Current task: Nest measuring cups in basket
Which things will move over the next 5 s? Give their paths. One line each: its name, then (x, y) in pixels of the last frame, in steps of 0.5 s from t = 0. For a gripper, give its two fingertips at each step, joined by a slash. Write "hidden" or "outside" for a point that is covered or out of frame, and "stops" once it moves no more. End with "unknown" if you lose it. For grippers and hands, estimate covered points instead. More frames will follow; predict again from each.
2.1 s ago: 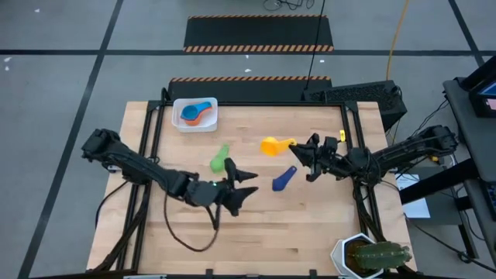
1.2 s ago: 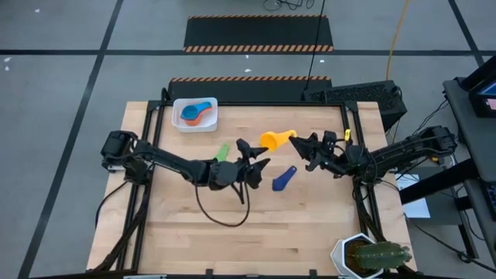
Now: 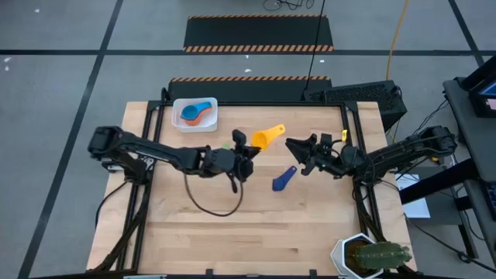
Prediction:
yellow measuring cup: (266, 137) (229, 115) (211, 110) (196, 106) (195, 108) (194, 110) stops
robot's left gripper: (261, 148)/(261, 149) (223, 128)/(223, 128) (196, 118)/(196, 119) (190, 118)/(190, 119) (189, 118)/(189, 119) (190, 115)/(189, 119) (190, 112)/(190, 118) (209, 130)/(211, 135) (226, 143)/(230, 148) (224, 139)/(234, 148) (222, 144)/(230, 150)
robot's right gripper: (286, 143)/(287, 140) (280, 159)/(281, 152) stops

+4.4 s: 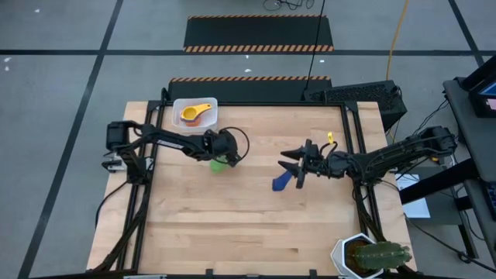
green measuring cup: (219, 159) (219, 159) (219, 159) (219, 159) (228, 157) (238, 156) (245, 155) (246, 158) (257, 160) (266, 163) (268, 166)
robot's left gripper: (225, 141)/(234, 149) (221, 141)/(230, 147) (227, 147)/(232, 151) (232, 147)/(236, 152) (242, 147)/(245, 153) (252, 142)/(255, 148) (258, 145)/(261, 151) (259, 149)/(262, 155) (247, 148)/(250, 160) (246, 159)/(247, 170) (256, 165)/(257, 176)
robot's right gripper: (278, 162)/(280, 154) (278, 160)/(281, 153) (278, 160)/(281, 153) (275, 160)/(278, 153) (260, 162)/(264, 156) (251, 162)/(254, 155) (249, 161)/(252, 153) (251, 155)/(251, 154) (259, 153)/(259, 153) (271, 161)/(271, 161) (272, 164)/(272, 164)

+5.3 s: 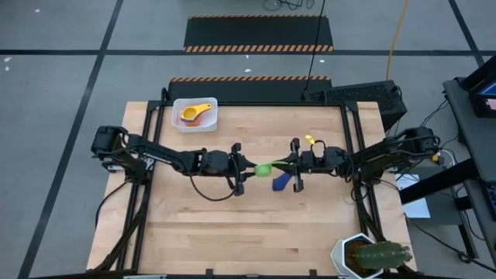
green measuring cup: (268, 167) (268, 167) (260, 166) (252, 164) (247, 163) (246, 165) (249, 173) (248, 181) (249, 184) (234, 162) (216, 135)
robot's left gripper: (259, 166)/(260, 172) (260, 170)/(260, 170) (254, 163)/(254, 163) (236, 157)/(236, 157) (236, 158)/(236, 158) (237, 159)/(237, 162) (229, 163)/(231, 173) (238, 178)/(237, 189) (243, 187)/(241, 193) (241, 190)/(241, 190) (215, 148)/(215, 148)
robot's right gripper: (271, 164)/(271, 164) (271, 164)/(271, 164) (271, 164)/(271, 160) (266, 169)/(268, 160) (264, 171)/(266, 164) (265, 167)/(265, 167) (268, 172)/(268, 172) (268, 179)/(268, 179) (268, 179)/(268, 179) (268, 179)/(268, 177) (270, 173)/(272, 166)

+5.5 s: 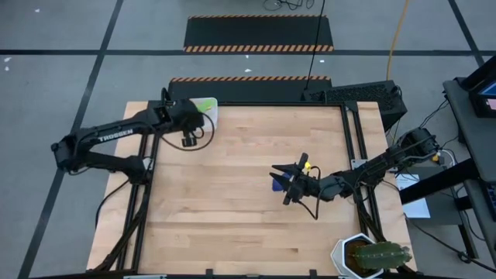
dark blue measuring cup: (284, 179) (284, 179) (284, 179) (284, 179) (284, 179) (284, 179) (284, 179) (282, 180) (280, 182) (279, 184) (279, 189)
robot's left gripper: (198, 121)/(198, 121) (195, 120)/(195, 121) (190, 118)/(190, 119) (189, 114)/(189, 120) (190, 116)/(192, 124) (220, 146)/(221, 155) (229, 160)/(228, 170) (229, 163)/(228, 173) stops
robot's right gripper: (270, 172)/(273, 166) (270, 172)/(272, 166) (270, 172)/(272, 166) (270, 172)/(272, 166) (270, 172)/(273, 165) (272, 171)/(276, 164) (283, 173)/(288, 166) (289, 169)/(295, 162) (287, 172)/(292, 166) (283, 173)/(286, 169) (286, 176)/(286, 176)

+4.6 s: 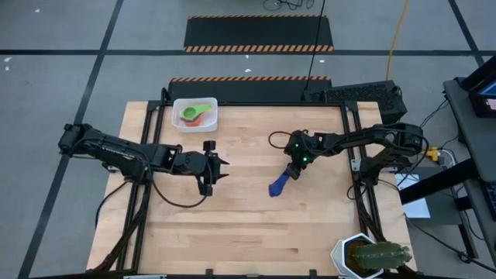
dark blue measuring cup: (279, 184) (279, 190) (269, 179) (260, 167) (261, 172) (262, 177) (263, 181) (262, 182) (261, 182) (261, 180) (247, 161)
robot's left gripper: (229, 164)/(229, 174) (229, 164)/(229, 174) (234, 163)/(233, 172) (240, 164)/(241, 174) (244, 166)/(246, 176) (253, 178)/(251, 188) (254, 182)/(252, 189) (254, 186)/(252, 191) (253, 188)/(251, 193) (252, 190)/(252, 191) (243, 179)/(243, 179)
robot's right gripper: (284, 174)/(286, 171) (285, 177)/(285, 176) (280, 166)/(280, 166) (276, 162)/(276, 162) (280, 168)/(280, 168) (282, 172)/(282, 172) (282, 174)/(282, 174) (279, 177)/(279, 177) (278, 177)/(278, 177) (278, 177)/(278, 176) (279, 173)/(283, 163)

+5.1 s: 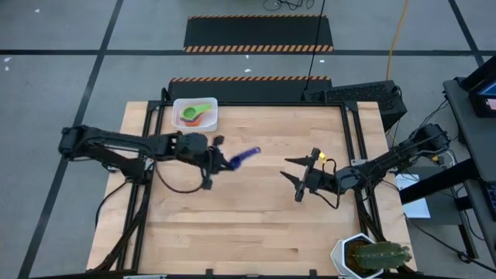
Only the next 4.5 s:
dark blue measuring cup: (243, 157) (209, 115) (199, 102) (196, 107) stops
robot's left gripper: (237, 171)/(237, 171) (206, 128)/(206, 129) (193, 114)/(193, 115) (190, 118)/(190, 118) (190, 117)/(190, 118) (190, 115)/(189, 119) (190, 114)/(192, 119) (206, 144)/(206, 144) (217, 159)/(217, 159) (222, 159)/(222, 159)
robot's right gripper: (280, 171)/(284, 160) (280, 171)/(285, 160) (280, 171)/(284, 160) (280, 171)/(284, 160) (280, 171)/(284, 160) (280, 171)/(284, 160) (280, 171)/(284, 160) (280, 173)/(281, 170) (278, 177)/(278, 177) (283, 176)/(283, 176)

